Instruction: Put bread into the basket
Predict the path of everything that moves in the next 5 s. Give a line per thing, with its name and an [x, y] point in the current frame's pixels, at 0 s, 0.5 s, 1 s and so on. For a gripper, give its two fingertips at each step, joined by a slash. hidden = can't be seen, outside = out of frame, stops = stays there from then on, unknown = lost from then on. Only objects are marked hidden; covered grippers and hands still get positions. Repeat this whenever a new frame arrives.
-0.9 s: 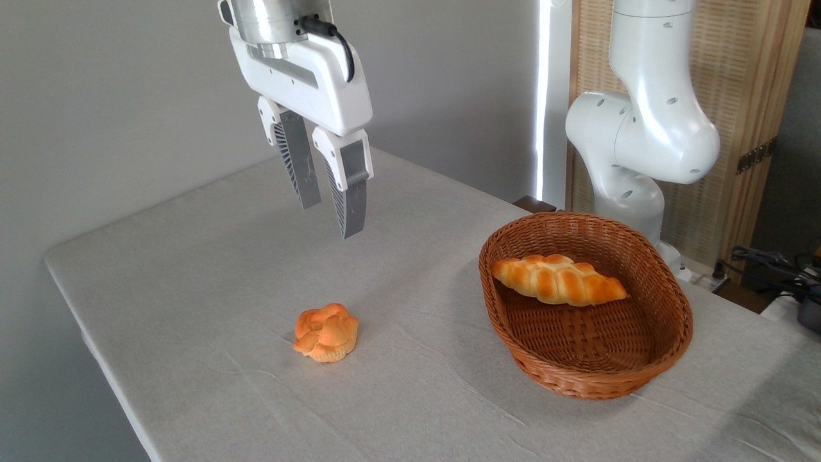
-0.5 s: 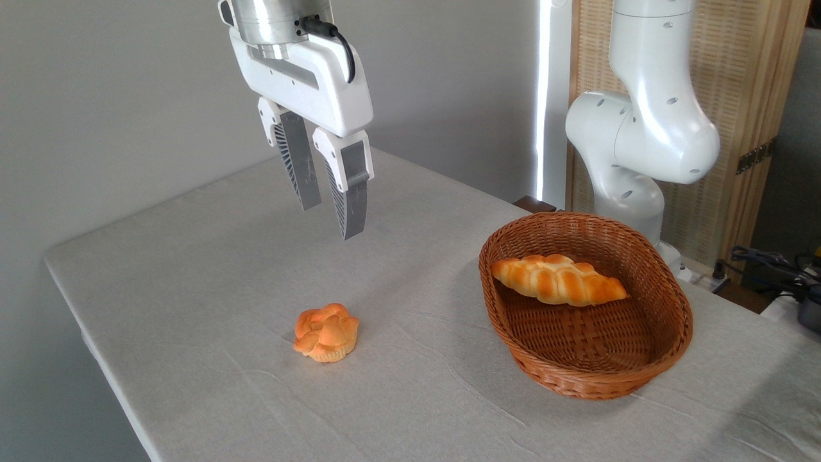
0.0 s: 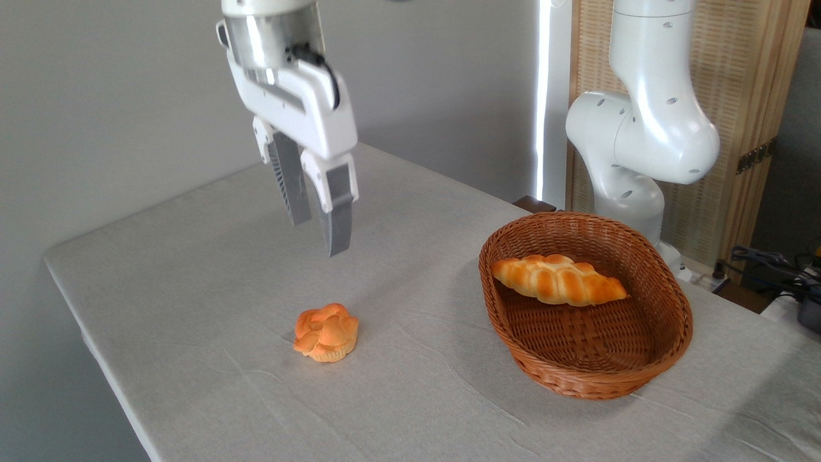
round orange bread roll: [326, 332] [326, 332] [324, 331] [322, 329] [405, 250] [584, 280] [583, 303] [579, 318] stops
white gripper with gray fingers: [301, 222]/[340, 253] [318, 290]/[344, 323] [318, 306]/[335, 331] [318, 318]/[328, 335] [403, 239]/[412, 254] [577, 269]/[588, 285] [575, 288]/[585, 308] [567, 291]/[582, 321] [432, 204]/[460, 239] [323, 187]/[360, 220] [307, 194]/[346, 228]

